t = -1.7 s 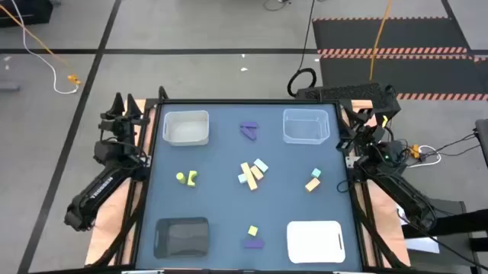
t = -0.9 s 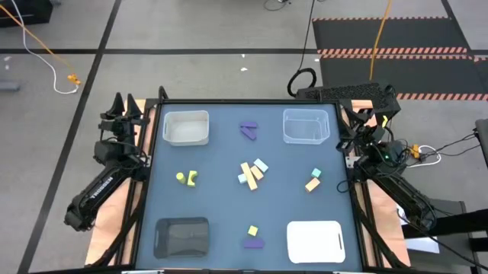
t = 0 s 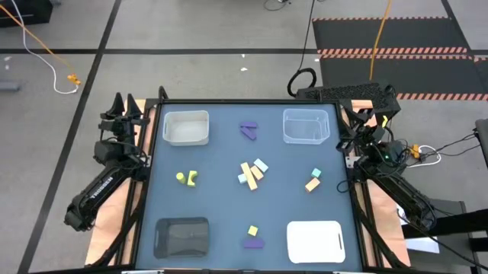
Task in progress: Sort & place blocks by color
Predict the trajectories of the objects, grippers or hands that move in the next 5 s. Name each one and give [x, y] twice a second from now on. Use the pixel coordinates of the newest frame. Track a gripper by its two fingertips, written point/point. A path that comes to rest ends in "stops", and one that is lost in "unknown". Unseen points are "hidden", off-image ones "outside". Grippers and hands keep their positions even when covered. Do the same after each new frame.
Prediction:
robot's right gripper: [336, 116]/[341, 108] [336, 116]/[341, 108] [336, 116]/[341, 108] [336, 116]/[341, 108] [336, 116]/[341, 108] [323, 119]/[324, 115] [312, 135]/[313, 131] [314, 132]/[315, 127] [319, 125]/[319, 120] [312, 115]/[313, 110] [306, 127]/[310, 123]

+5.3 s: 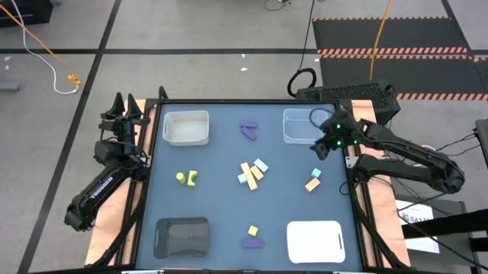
light blue cube: [316, 173] hidden hidden hidden hidden hidden [284, 155] [278, 145] [289, 133] hidden hidden
robot's right gripper: [310, 149]/[314, 145] [308, 170]/[312, 164] [313, 175]/[319, 165] [313, 173]/[320, 163] [317, 175]/[324, 167] [314, 172]/[317, 169] [273, 156]/[274, 150] [268, 156]/[269, 149] [287, 135]/[291, 131] [297, 126]/[302, 123] [296, 126]/[304, 122]

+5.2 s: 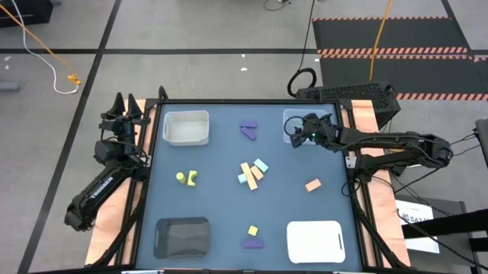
robot's left gripper: [121, 93]/[131, 94] [121, 93]/[131, 94] [124, 93]/[130, 95] [153, 107]/[152, 116] [179, 118]/[178, 125] [200, 143]/[200, 148] [208, 161]/[209, 168] [197, 169]/[204, 175] [176, 170]/[187, 174] [174, 176]/[184, 180] [178, 174]/[183, 177]
robot's right gripper: [294, 128]/[302, 123] [290, 126]/[297, 121] [287, 130]/[294, 124] [279, 134]/[285, 127] [277, 131]/[283, 125] [277, 130]/[282, 123] [277, 129]/[283, 122] [278, 129]/[284, 122] stops

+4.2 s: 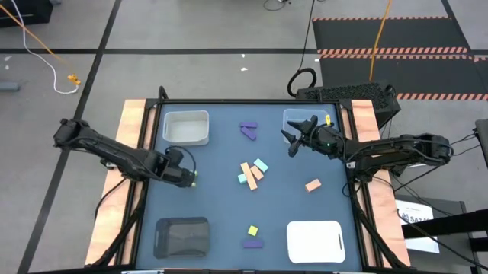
yellow cylinder block: hidden hidden hidden [214, 139] [210, 136] [207, 133] hidden hidden [179, 126] stops
robot's left gripper: [177, 171]/[187, 176] [176, 176]/[183, 179] [185, 164]/[191, 166] [216, 133]/[221, 138] [217, 131]/[222, 137] [204, 130]/[210, 134] [181, 125]/[187, 127] [178, 128]/[187, 129] [202, 157]/[209, 161] [191, 175]/[199, 179] [191, 176]/[195, 178]

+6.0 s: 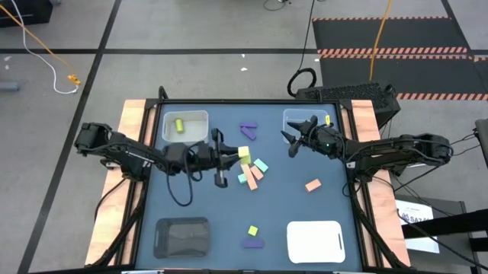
yellow arch block: [244, 155] [230, 139] hidden hidden hidden hidden [198, 129] stops
yellow cube: [252, 231] [252, 231] [252, 231] [252, 231] [252, 231] [252, 231] [252, 231] [250, 230] [250, 222] [249, 168] [248, 150]
robot's left gripper: [245, 151]/[246, 154] [234, 138]/[236, 139] [196, 122]/[198, 123] [187, 121]/[192, 122] [190, 127]/[200, 130] [205, 134]/[213, 138] [219, 145]/[225, 150] [220, 152]/[226, 157] [221, 156]/[226, 162] [225, 156]/[230, 163] [234, 149]/[237, 157]
robot's right gripper: [281, 131]/[287, 124] [280, 133]/[285, 125] [273, 143]/[276, 134] [270, 160]/[271, 150] [260, 176]/[260, 165] [258, 208]/[252, 197] [256, 232]/[249, 222] [252, 233]/[247, 224] [252, 223]/[249, 218] [248, 166]/[249, 159] [250, 149]/[251, 143]

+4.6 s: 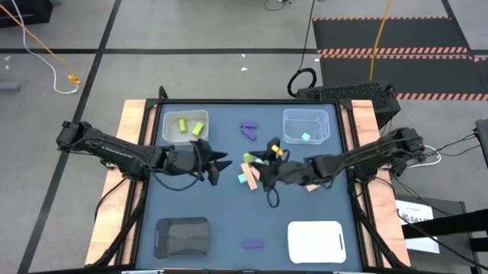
yellow cube: [249, 158] [248, 148] [244, 151] [244, 149] [244, 148] [244, 147] hidden hidden hidden hidden hidden
robot's left gripper: [228, 154]/[232, 162] [235, 149]/[238, 157] [241, 146]/[245, 154] [245, 147]/[246, 150] [245, 147]/[246, 150] [243, 142]/[244, 145] [209, 121]/[212, 123] [184, 125]/[189, 126] [187, 129]/[192, 130] [187, 130]/[192, 131] [189, 133]/[194, 135]
robot's right gripper: [250, 159]/[250, 152] [249, 149]/[250, 143] [245, 153]/[246, 147] [246, 152]/[247, 146] [250, 148]/[253, 139] [261, 146]/[266, 137] [264, 170]/[268, 160] [266, 167]/[271, 160] [265, 172]/[269, 164] [259, 170]/[264, 161] [260, 167]/[263, 163]

